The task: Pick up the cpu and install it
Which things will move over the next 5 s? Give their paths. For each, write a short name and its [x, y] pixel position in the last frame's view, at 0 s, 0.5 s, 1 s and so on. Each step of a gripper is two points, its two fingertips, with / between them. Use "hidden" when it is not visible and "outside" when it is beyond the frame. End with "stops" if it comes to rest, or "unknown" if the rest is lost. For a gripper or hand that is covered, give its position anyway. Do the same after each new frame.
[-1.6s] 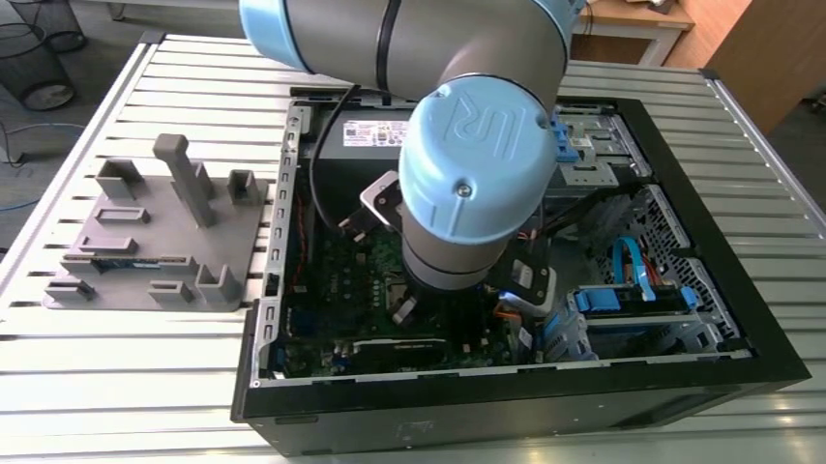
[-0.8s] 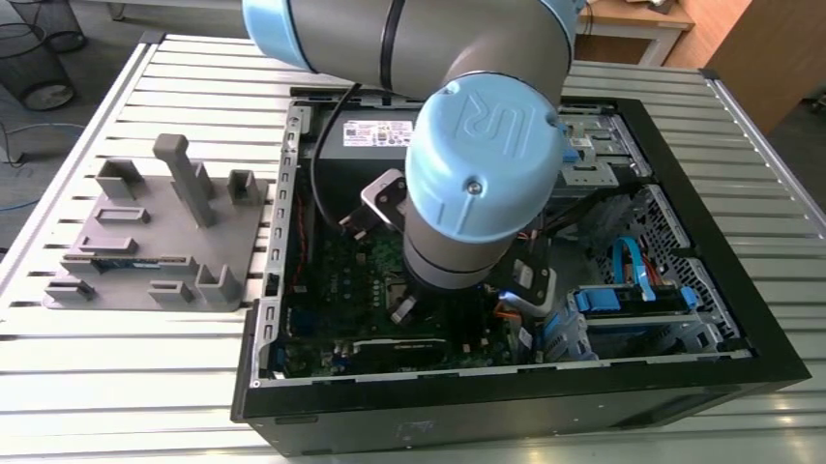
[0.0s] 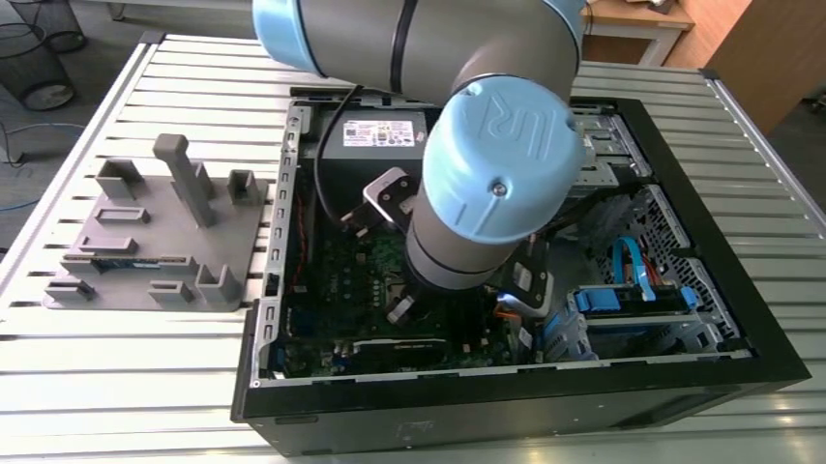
gripper: [429, 305]/[428, 305] [421, 305]/[420, 305] [418, 305]/[417, 306] [418, 305]/[417, 306] [418, 303]/[418, 303] [419, 299]/[418, 299] [419, 294]/[419, 295] [420, 289]/[420, 289] [421, 282]/[421, 283] [422, 277]/[421, 277] [422, 273]/[421, 273]

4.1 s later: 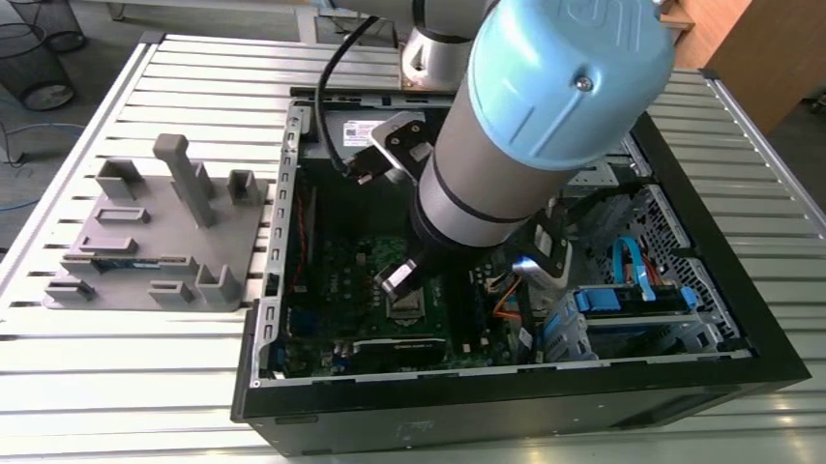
gripper: [421, 281]/[421, 281] [421, 276]/[421, 277] [422, 273]/[421, 273] [424, 271]/[424, 271] [428, 269]/[428, 269] stops

